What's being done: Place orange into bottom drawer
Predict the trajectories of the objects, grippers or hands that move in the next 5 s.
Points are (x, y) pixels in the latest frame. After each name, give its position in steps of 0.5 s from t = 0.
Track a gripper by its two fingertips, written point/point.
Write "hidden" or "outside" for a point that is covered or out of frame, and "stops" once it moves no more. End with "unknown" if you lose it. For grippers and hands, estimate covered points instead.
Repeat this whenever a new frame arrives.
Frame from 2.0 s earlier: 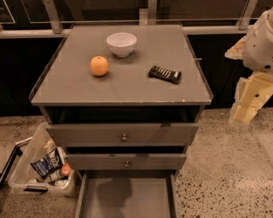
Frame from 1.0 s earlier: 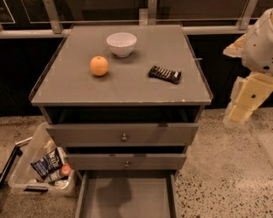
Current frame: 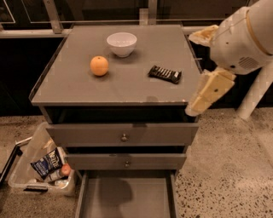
robot gripper: (190, 112)/(190, 37) (177, 101)/(177, 32) (161, 94)/(162, 33) (148, 92)/(151, 36) (144, 92)/(150, 42) (136, 91)/(142, 43) (128, 91)/(134, 45) (113, 89)/(116, 44) (106, 86)/(110, 46) (101, 82)/(107, 49) (99, 78)/(104, 54)

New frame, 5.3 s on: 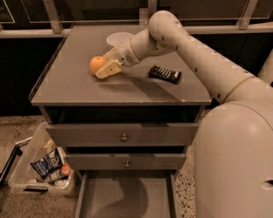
orange: (99, 66) (97, 67) (97, 67) (97, 67) (99, 63) (111, 56) (126, 57) (141, 65) (147, 69) (148, 80) (151, 100)
robot gripper: (98, 75)/(102, 57) (98, 74)/(101, 59) (99, 73)/(101, 60) (98, 73)/(100, 59) (100, 69)/(102, 55) (112, 63)/(115, 48) (127, 65)/(130, 48) (144, 74)/(146, 54) (149, 78)/(151, 57) (151, 91)/(153, 68) (154, 112)/(155, 88)

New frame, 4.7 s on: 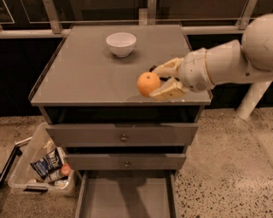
orange: (149, 84) (152, 109) (155, 133) (155, 143) (149, 151) (143, 166) (143, 175) (145, 178) (145, 180) (143, 182) (141, 185)
robot gripper: (152, 95)/(153, 72) (155, 120)/(157, 96) (158, 145)/(160, 121) (157, 155)/(159, 132) (151, 161)/(153, 140) (145, 175)/(147, 155) (145, 185)/(146, 166) (147, 187)/(149, 169) (146, 189)/(149, 171) (145, 190)/(147, 173) (142, 194)/(145, 178)

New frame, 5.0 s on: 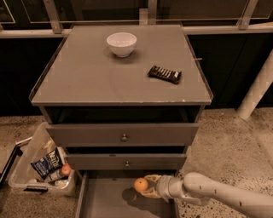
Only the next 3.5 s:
orange: (141, 185) (142, 190) (142, 193) (142, 196) (141, 197) stops
robot gripper: (142, 194)/(145, 178) (143, 198)/(146, 183) (143, 201)/(146, 187) (143, 204)/(146, 189) (142, 204)/(145, 190) stops

